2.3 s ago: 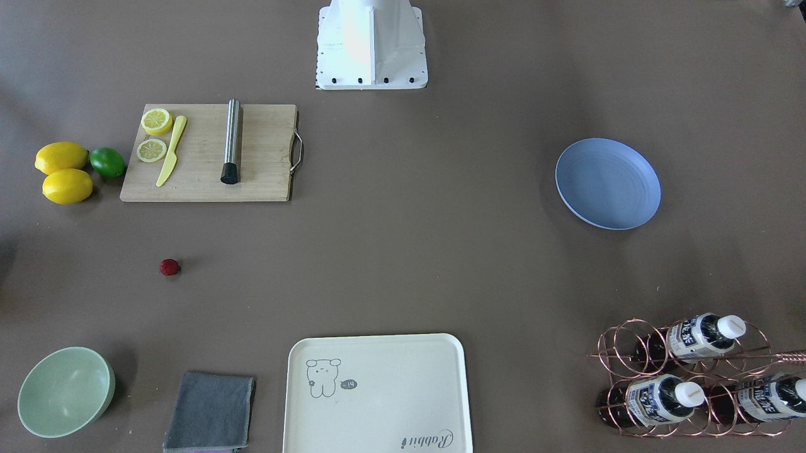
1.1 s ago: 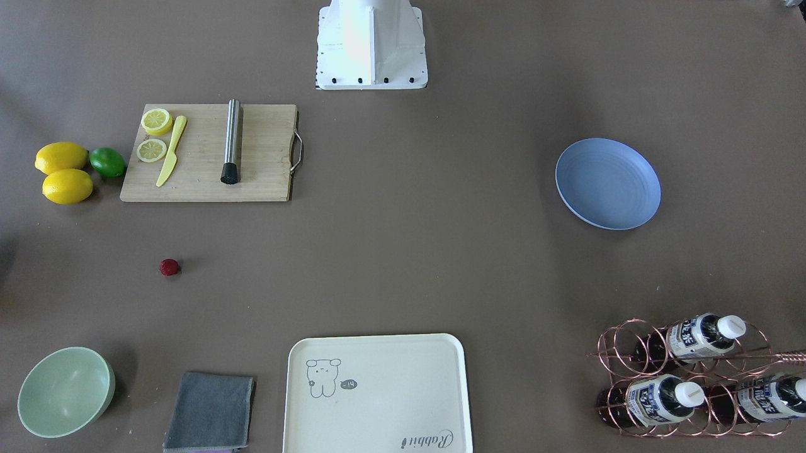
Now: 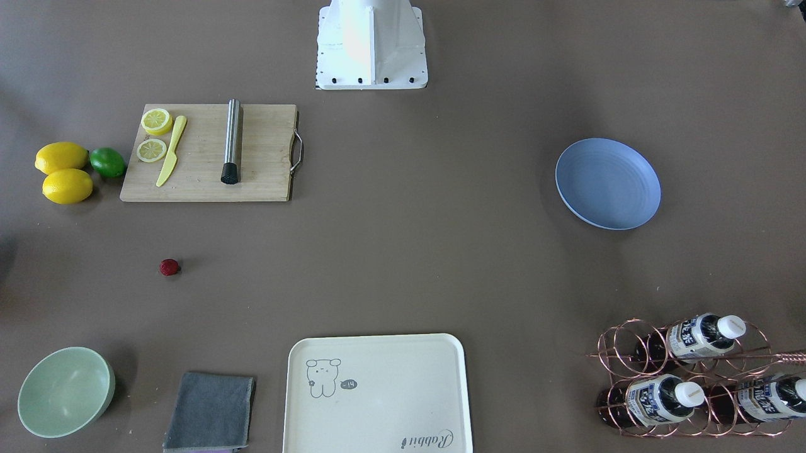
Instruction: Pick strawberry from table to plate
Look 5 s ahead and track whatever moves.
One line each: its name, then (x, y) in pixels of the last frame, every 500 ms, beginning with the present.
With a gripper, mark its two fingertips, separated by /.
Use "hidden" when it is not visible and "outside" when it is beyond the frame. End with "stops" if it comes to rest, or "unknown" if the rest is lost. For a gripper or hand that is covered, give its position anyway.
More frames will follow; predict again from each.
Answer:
blue plate: (608, 184) (608, 184) (608, 184) (608, 184) (601, 186) (579, 195) (554, 203) (467, 219) (386, 233) (381, 238) (375, 242)
robot's left gripper: outside/(802, 173) (797, 215)/(755, 190) (751, 217)/(710, 201) (681, 206)/(647, 192) (652, 204)/(625, 192) (634, 203)/(627, 200) (596, 225)/(594, 224) (516, 248)/(514, 248) (439, 248)/(437, 248) (429, 256)/(425, 254) (533, 259)/(497, 245)

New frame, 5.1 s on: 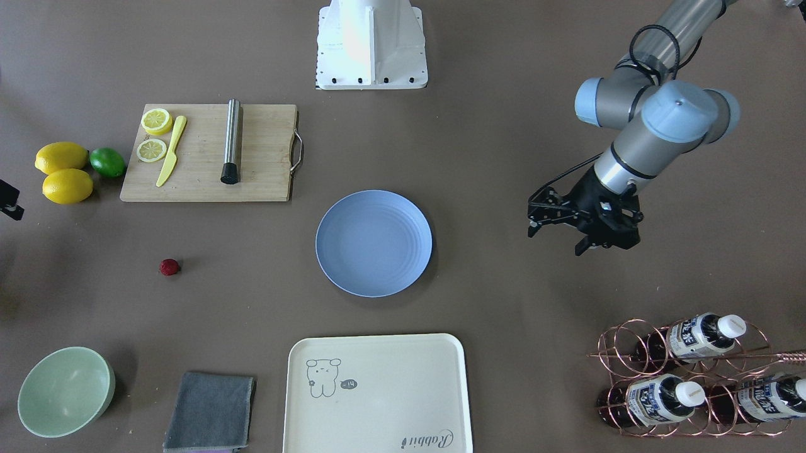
red strawberry: (170, 267) (170, 267) (170, 267) (170, 267) (170, 267) (189, 263) (215, 259) (241, 255) (299, 245) (349, 236) (361, 235)
robot's left gripper: (565, 260)/(524, 243) (729, 259)/(684, 243) outside/(801, 221) outside outside outside outside outside outside outside outside
robot's right gripper: (16, 214)/outside (132, 240)/(82, 236) (181, 242)/(132, 239) (190, 255)/(143, 252) (187, 268)/(147, 266) (184, 270)/(151, 269) (189, 264)/(173, 263) (245, 259)/(231, 256) (324, 245)/(311, 239) (370, 240)/(358, 233) (373, 238)/(361, 231)

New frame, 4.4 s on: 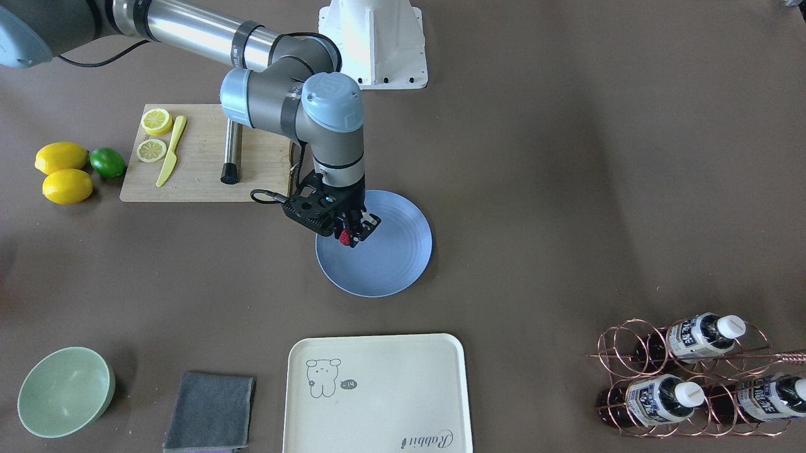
red strawberry: (346, 237) (358, 235) (370, 234) stops
robot's left gripper: outside outside outside outside outside outside/(804, 186) outside/(800, 169) outside/(800, 166) outside/(803, 165) outside outside
robot's right gripper: (366, 241)/(354, 234) (372, 239)/(360, 232) (378, 241)/(355, 228) (377, 247)/(341, 226) (306, 252)/(262, 233) (148, 253)/(89, 244) (17, 242)/outside outside outside outside outside

